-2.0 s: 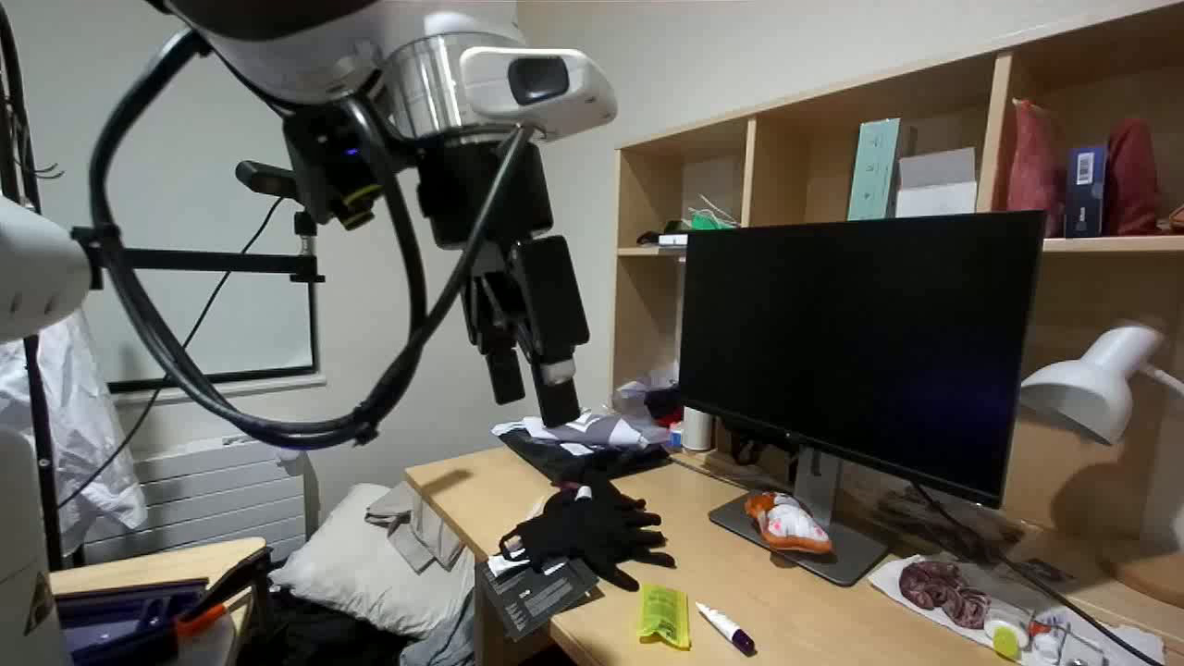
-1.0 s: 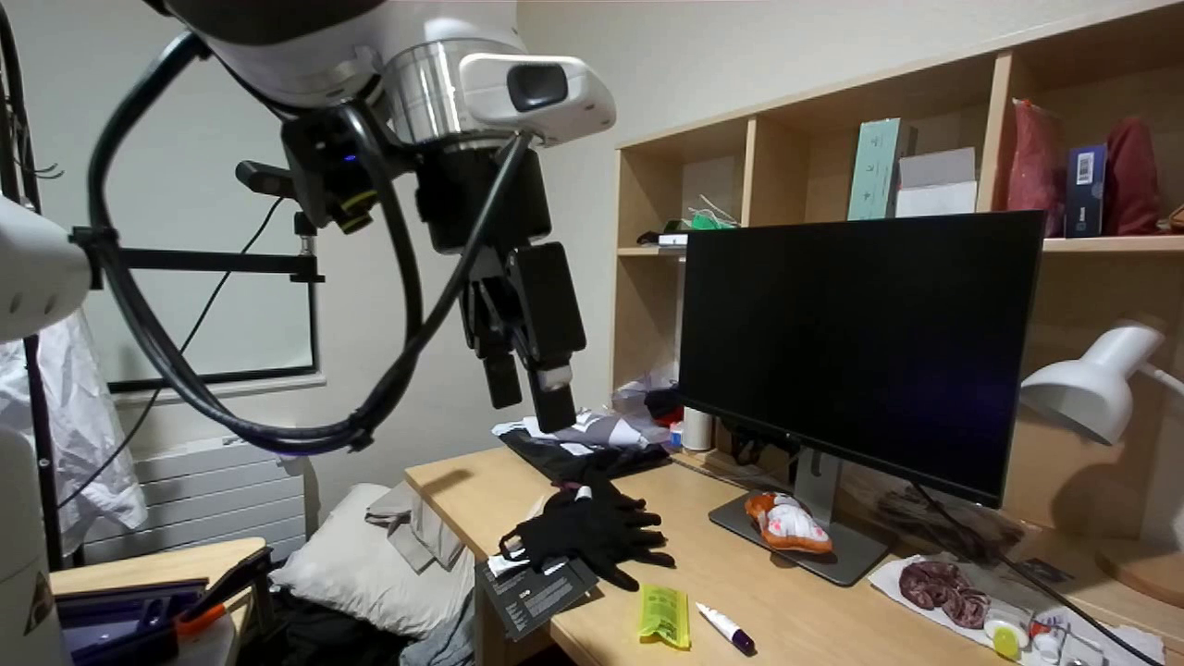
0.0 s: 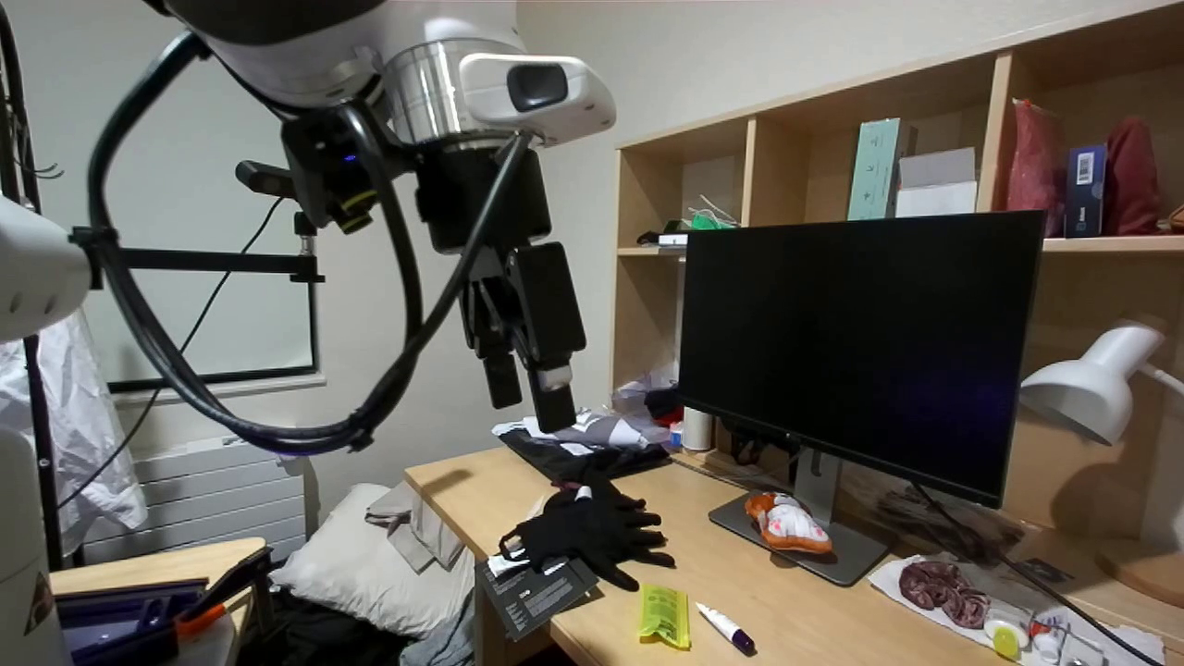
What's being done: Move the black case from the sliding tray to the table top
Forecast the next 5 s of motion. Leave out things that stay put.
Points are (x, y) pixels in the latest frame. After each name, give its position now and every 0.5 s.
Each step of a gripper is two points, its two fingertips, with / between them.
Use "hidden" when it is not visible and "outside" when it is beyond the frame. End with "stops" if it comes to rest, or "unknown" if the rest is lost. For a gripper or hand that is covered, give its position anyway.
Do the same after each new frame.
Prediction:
gripper: (556, 428)/(511, 407) (557, 427)/(512, 406) (611, 471)/(566, 442) (693, 513)/(633, 477) (694, 514)/(634, 478) (716, 511)/(653, 474) (807, 605)/(738, 532) outside outside outside outside

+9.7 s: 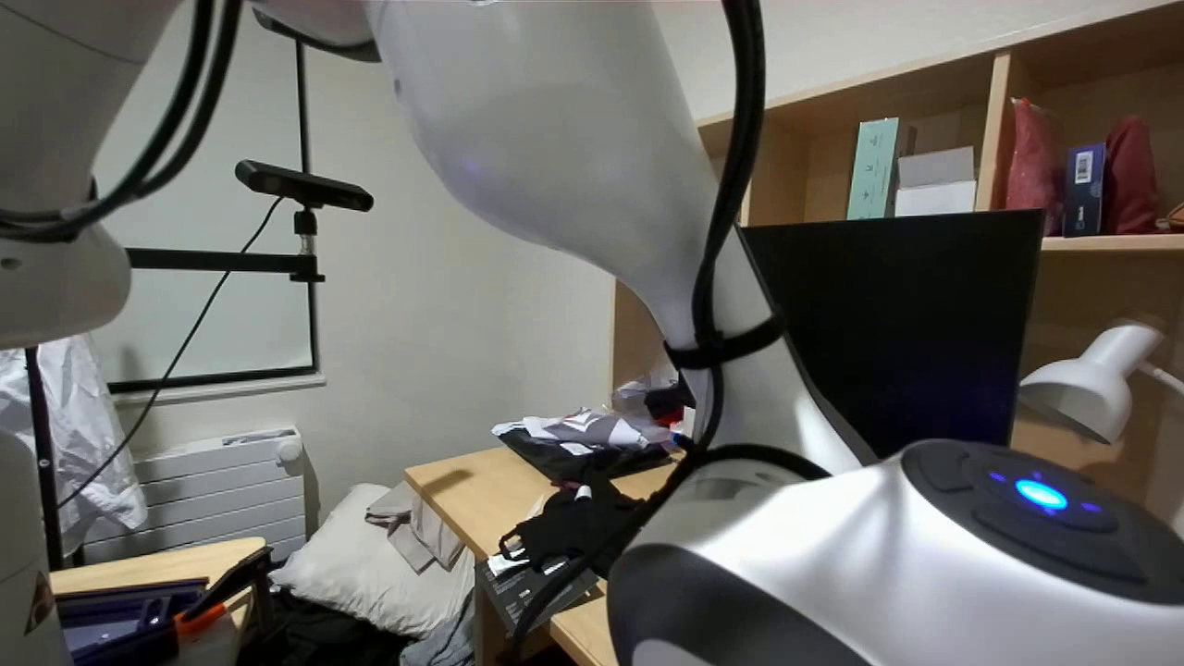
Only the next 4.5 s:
black case: hidden hidden (751, 660) (807, 639) (784, 655) hidden hidden hidden hidden hidden
gripper: outside outside outside (833, 611)/(841, 598) outside outside outside outside/(888, 631) outside outside

